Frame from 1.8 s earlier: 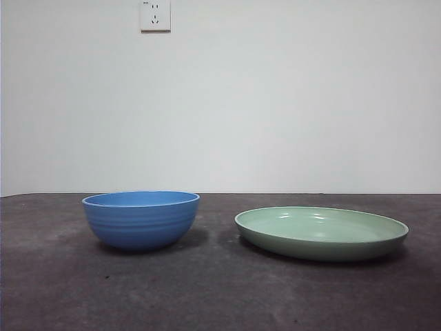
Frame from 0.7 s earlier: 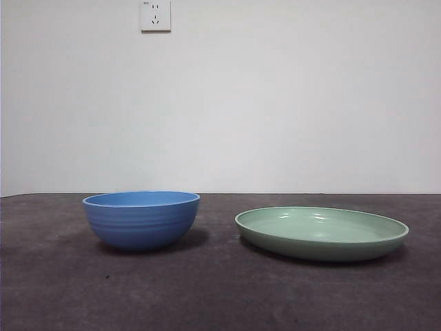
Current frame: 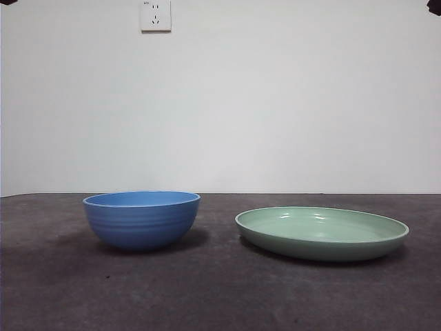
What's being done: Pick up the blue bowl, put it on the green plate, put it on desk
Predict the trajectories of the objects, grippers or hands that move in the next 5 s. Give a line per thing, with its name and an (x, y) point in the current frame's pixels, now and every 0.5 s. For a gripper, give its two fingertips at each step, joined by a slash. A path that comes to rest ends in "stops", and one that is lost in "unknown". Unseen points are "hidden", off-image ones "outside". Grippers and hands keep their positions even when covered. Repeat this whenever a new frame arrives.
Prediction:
blue bowl: (141, 221) (141, 221) (141, 221) (141, 221) (141, 221) (141, 221) (141, 220) (178, 173) (241, 134) (299, 187) (308, 210)
left gripper: (10, 3)/(16, 1) (6, 29)/(35, 0) (9, 44)/(46, 0) (40, 70)/(85, 30) (62, 139)/(108, 119) (77, 194)/(119, 185) (88, 206)/(109, 205) (127, 162)/(138, 162) (188, 127)/(197, 125) (245, 179)/(254, 178) (251, 199)/(264, 198)

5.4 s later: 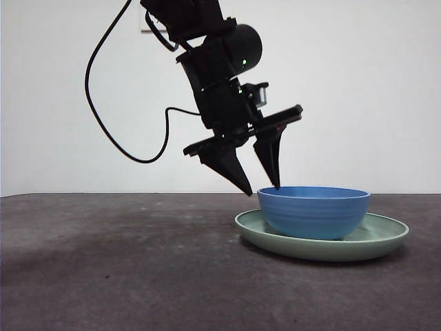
blue bowl: (314, 213) (314, 213) (314, 213) (314, 213) (314, 213) (314, 213) (314, 213) (314, 213) (314, 213) (313, 212) (306, 190)
green plate: (322, 234) (322, 234) (322, 234) (322, 234) (322, 234) (322, 234) (322, 234) (322, 234) (322, 234) (321, 232) (315, 210)
left gripper: (250, 194)/(278, 188) (200, 45)/(227, 29) (128, 34)/(154, 4) (95, 53)/(117, 13) stops
right gripper: outside outside outside outside outside (421, 95)/(440, 114) (391, 171)/(435, 187) (381, 209)/(418, 219) (378, 226)/(402, 230) (381, 223)/(394, 224) (374, 198)/(386, 199)

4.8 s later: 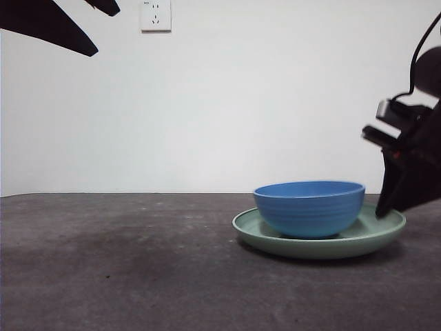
blue bowl: (309, 209) (289, 169) (251, 163) (210, 175) (204, 211) stops
green plate: (319, 230) (297, 190) (256, 184) (213, 197) (205, 234) stops
left gripper: (94, 53)/(116, 13) (94, 53)/(116, 13) (94, 53)/(116, 13) (94, 53)/(116, 13) (94, 53)/(116, 13) (94, 53)/(116, 13) (94, 53)/(116, 13) (94, 53)/(116, 13) (94, 53)/(116, 13) (94, 53)/(116, 13) (99, 45)/(112, 23)
right gripper: (379, 217)/(391, 217) (358, 179)/(369, 180) (321, 174)/(331, 176) (283, 186)/(292, 188) (276, 222)/(285, 224) (272, 216)/(285, 221) (278, 187)/(299, 199) (308, 97)/(329, 111) (360, 4)/(379, 35) (374, 1)/(393, 16) outside

